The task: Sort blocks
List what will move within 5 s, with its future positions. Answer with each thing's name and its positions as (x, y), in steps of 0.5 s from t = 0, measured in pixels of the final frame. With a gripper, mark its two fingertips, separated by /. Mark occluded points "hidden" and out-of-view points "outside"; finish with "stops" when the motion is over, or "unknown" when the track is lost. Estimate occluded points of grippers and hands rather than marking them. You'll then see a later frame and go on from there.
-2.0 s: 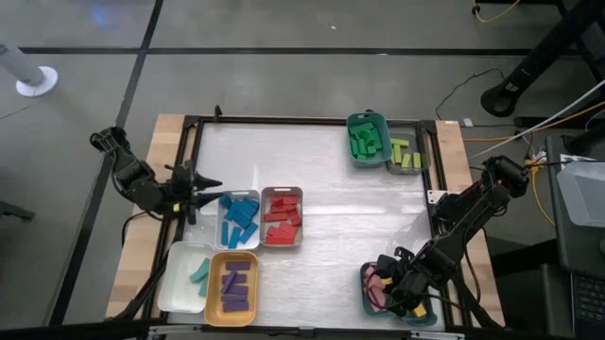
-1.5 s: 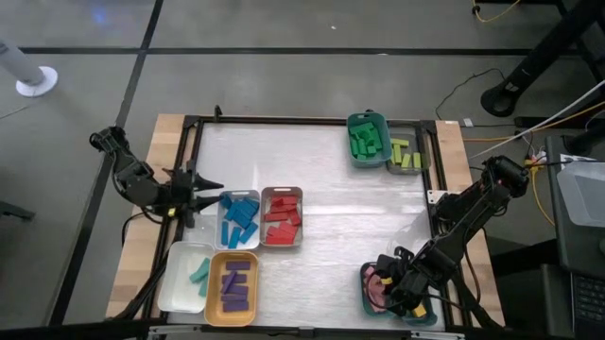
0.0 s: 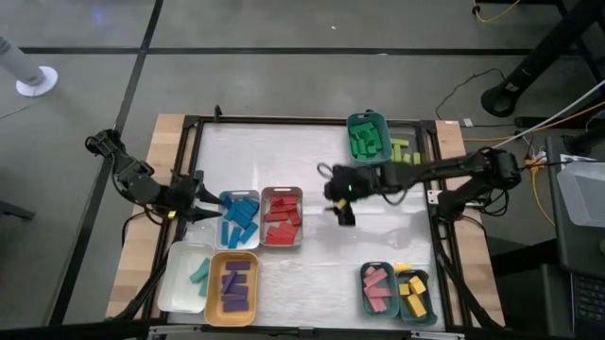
robot's left gripper: (225, 204)/(223, 214) (225, 196)/(224, 203) (217, 182)/(217, 191) (213, 178)/(213, 186) (226, 190)/(226, 198) (235, 192)/(235, 199) stops
robot's right gripper: (326, 212)/(325, 198) (314, 156)/(316, 142) (329, 134)/(333, 123) (347, 149)/(355, 141) (366, 167)/(375, 159) (373, 205)/(383, 195) (378, 230)/(393, 226) (393, 251)/(408, 248) (393, 262)/(408, 258) (399, 269)/(413, 263) (400, 268)/(413, 263)

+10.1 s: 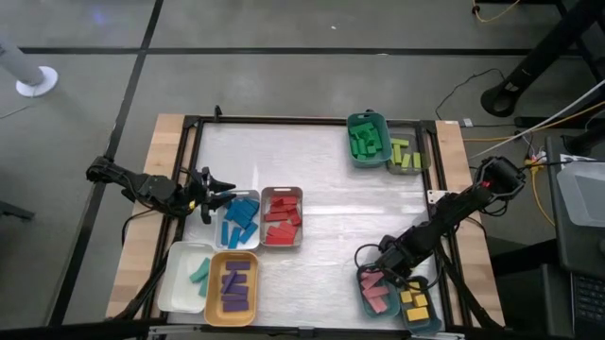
robot's right gripper: (403, 272)/(407, 266) (406, 276)/(410, 271) (399, 286)/(404, 281) (400, 283)/(405, 278) (403, 305)/(408, 300) (403, 302)/(409, 296) (407, 302)/(414, 297) (407, 306)/(418, 296) (420, 299)/(437, 293) (407, 312)/(424, 306) (401, 309)/(418, 304)

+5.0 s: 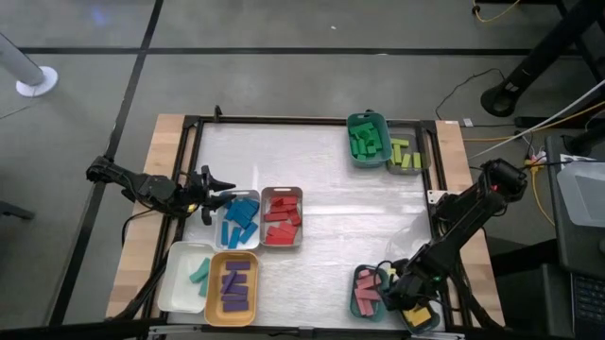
yellow block: (406, 311) (403, 311) (403, 311) (404, 310) (405, 309) (413, 305) stops
teal bin of yellow blocks: (414, 307) (414, 307) (415, 307) (415, 308) (416, 308) (424, 305) (429, 302) stops
teal bin of pink blocks: (369, 293) (369, 293) (369, 293) (370, 293) (374, 294) (387, 297) (393, 298) stops
robot's left gripper: (236, 187)/(237, 195) (236, 187)/(237, 195) (236, 187)/(237, 195) (236, 187)/(237, 195) (236, 187)/(237, 195) (236, 187)/(237, 195) (236, 187)/(237, 195) (236, 187)/(237, 195) (231, 180)/(232, 190) stops
robot's right gripper: (402, 311)/(419, 306) (390, 290)/(406, 286) (383, 296)/(398, 292) (379, 300)/(396, 296) (390, 295)/(398, 293) (403, 293)/(404, 293) (407, 293)/(409, 292) (407, 298)/(415, 295) (407, 266)/(417, 264) (398, 197)/(404, 193) (409, 170)/(414, 162)

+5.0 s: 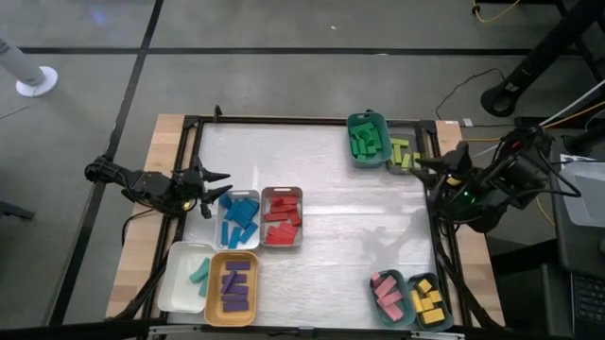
robot's right gripper: (409, 170)/(414, 162) (412, 167)/(418, 160) (412, 165)/(417, 160) (410, 180)/(414, 177) (409, 174)/(413, 170) (411, 164)/(415, 159) (407, 167)/(412, 163) (386, 199)/(389, 193) (375, 204)/(377, 197) (370, 205)/(370, 198) (372, 190)/(372, 182)

